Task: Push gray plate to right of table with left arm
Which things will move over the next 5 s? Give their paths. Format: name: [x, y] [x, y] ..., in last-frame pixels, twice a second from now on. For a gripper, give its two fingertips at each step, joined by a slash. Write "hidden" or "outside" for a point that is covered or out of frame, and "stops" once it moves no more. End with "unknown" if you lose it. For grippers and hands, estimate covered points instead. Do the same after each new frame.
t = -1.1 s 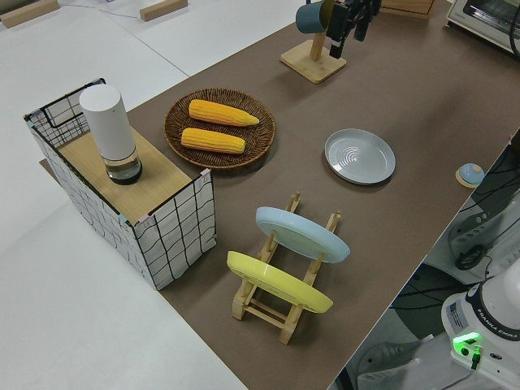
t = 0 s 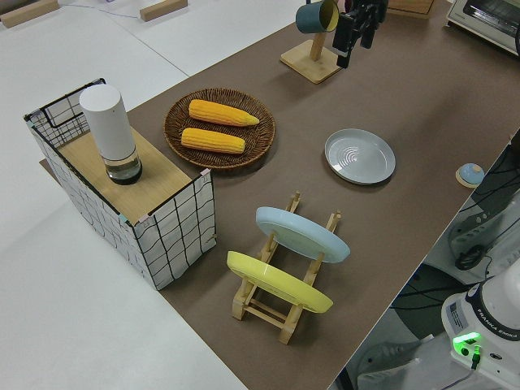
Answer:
gray plate: [360, 156] [360, 156] [360, 156] [360, 155] [361, 154] [362, 152] [362, 152] [361, 151] [362, 147] [364, 140] [377, 123]
robot gripper: [342, 67]/[366, 47] [347, 102]/[368, 82] [352, 138]/[371, 117] [354, 164]/[371, 143] [349, 169]/[365, 149] [345, 174]/[359, 156] [344, 175]/[354, 161] [344, 173]/[350, 165] [348, 169]/[352, 164] [355, 163]/[359, 158] [373, 146]/[376, 141]

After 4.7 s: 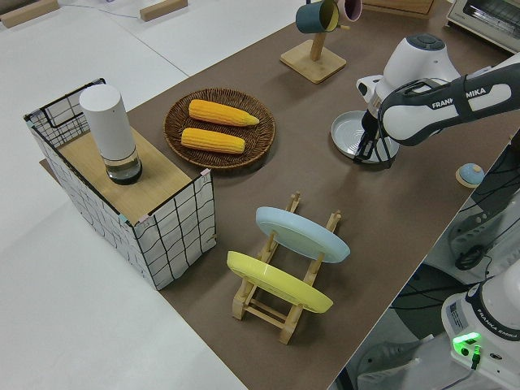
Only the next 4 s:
gray plate: [365, 137] [384, 115] [398, 100] [406, 93] [410, 89] stops
robot gripper: [357, 161]/[361, 156] [381, 139]/[384, 134] [400, 124]/[402, 117] [410, 120]/[410, 109] [413, 113]/[413, 99] [405, 104]/[408, 88] [398, 94]/[403, 77] [381, 82]/[392, 64] [357, 69]/[377, 48]

